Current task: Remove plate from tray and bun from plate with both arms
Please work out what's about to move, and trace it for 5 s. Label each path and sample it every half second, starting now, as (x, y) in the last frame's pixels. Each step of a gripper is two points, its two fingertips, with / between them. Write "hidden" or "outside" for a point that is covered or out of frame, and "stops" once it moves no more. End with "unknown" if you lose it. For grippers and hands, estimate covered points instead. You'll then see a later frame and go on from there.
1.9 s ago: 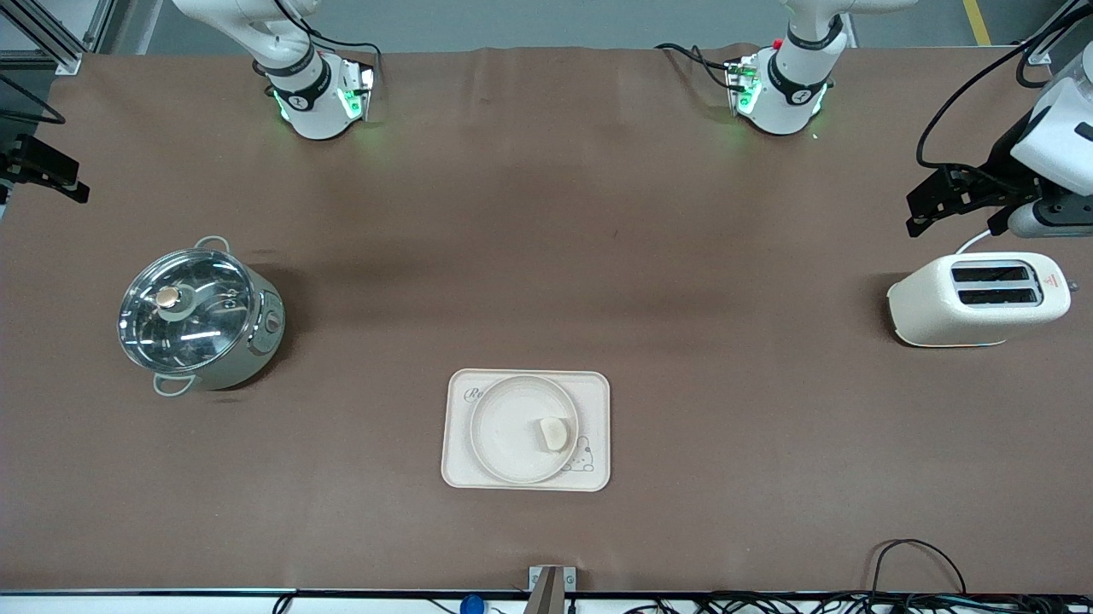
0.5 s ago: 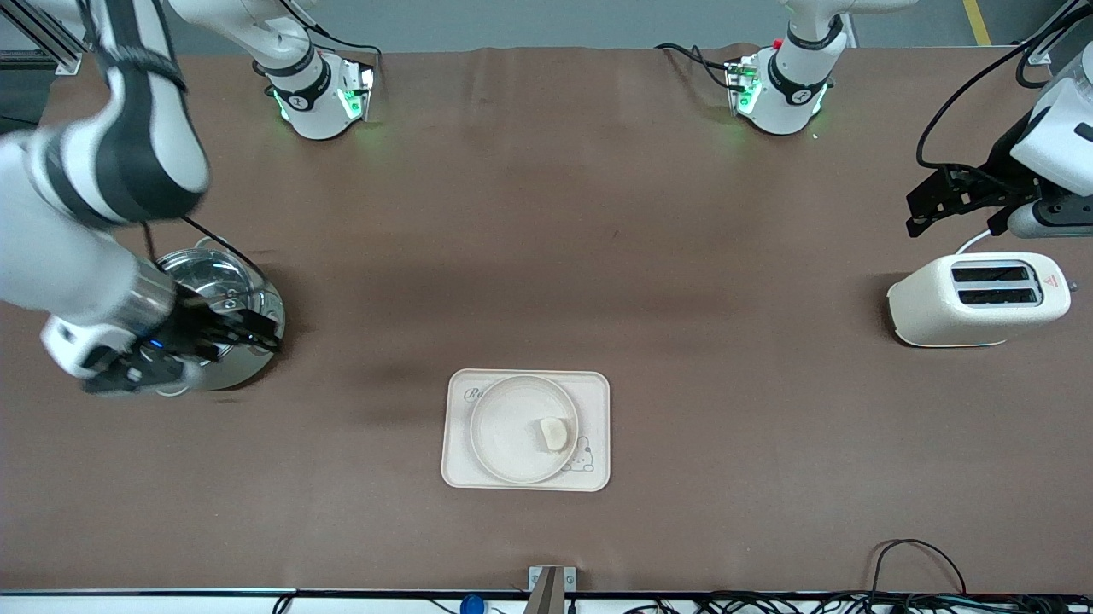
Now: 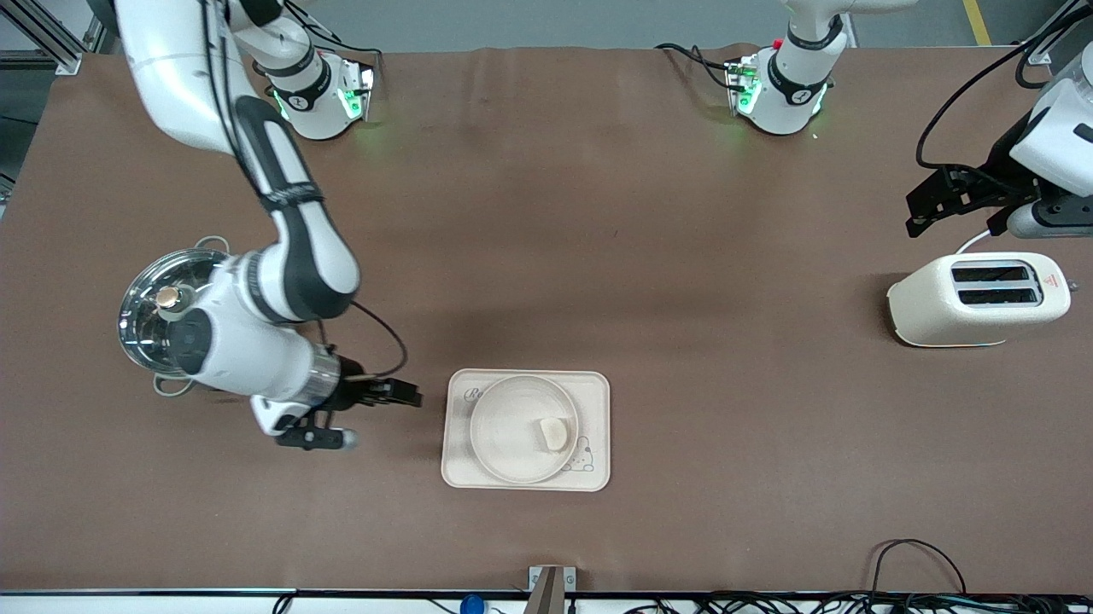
round cream plate: (524, 428) (524, 428) (524, 428) (524, 427) (524, 420) (542, 375) (548, 330) (540, 314) stops
small pale bun: (552, 433) (552, 433) (552, 433) (553, 432) (553, 424) (572, 377) (578, 332) (567, 316) stops
robot's left gripper: (913, 231)/(988, 229) (913, 231)/(988, 229) (913, 231)/(988, 229) (913, 231)/(988, 229) (913, 231)/(988, 229) (913, 231)/(988, 229) (913, 231)/(988, 229) (913, 231)/(988, 229) (896, 225)/(969, 223) (668, 285)/(726, 273) (547, 329)/(592, 312)
robot's right gripper: (376, 401)/(419, 402) (454, 416)/(495, 416) (461, 431)/(481, 430) (473, 429)/(476, 429) (470, 428)/(472, 427) (493, 386)/(495, 385) (500, 329)/(502, 329) (489, 317)/(492, 316) (466, 323)/(496, 319) (372, 328)/(413, 322) (228, 325)/(282, 316)

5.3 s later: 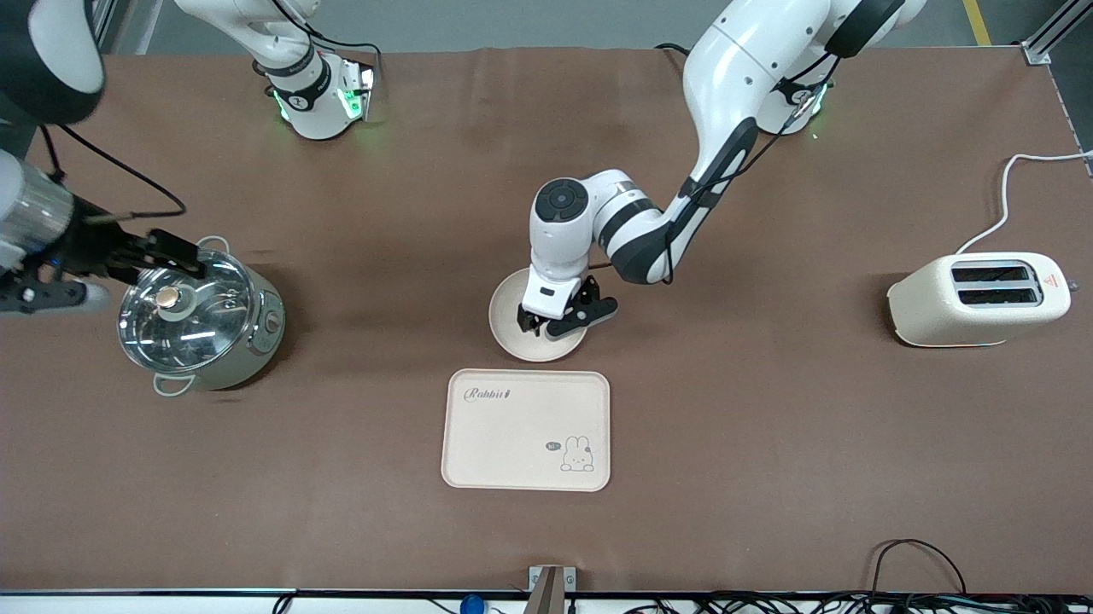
robot's left gripper: (536, 332)/(577, 314) (538, 332)/(577, 314) (545, 330)/(569, 319) (553, 326)/(557, 324) (574, 315)/(577, 314) (720, 343)/(724, 342) (777, 348)/(781, 348) (756, 350)/(787, 352) (755, 356)/(800, 358) (765, 358)/(814, 361) (795, 327)/(856, 328)
robot's right gripper: (142, 281)/(203, 275) (36, 229)/(108, 227) (37, 222)/(110, 219) stops

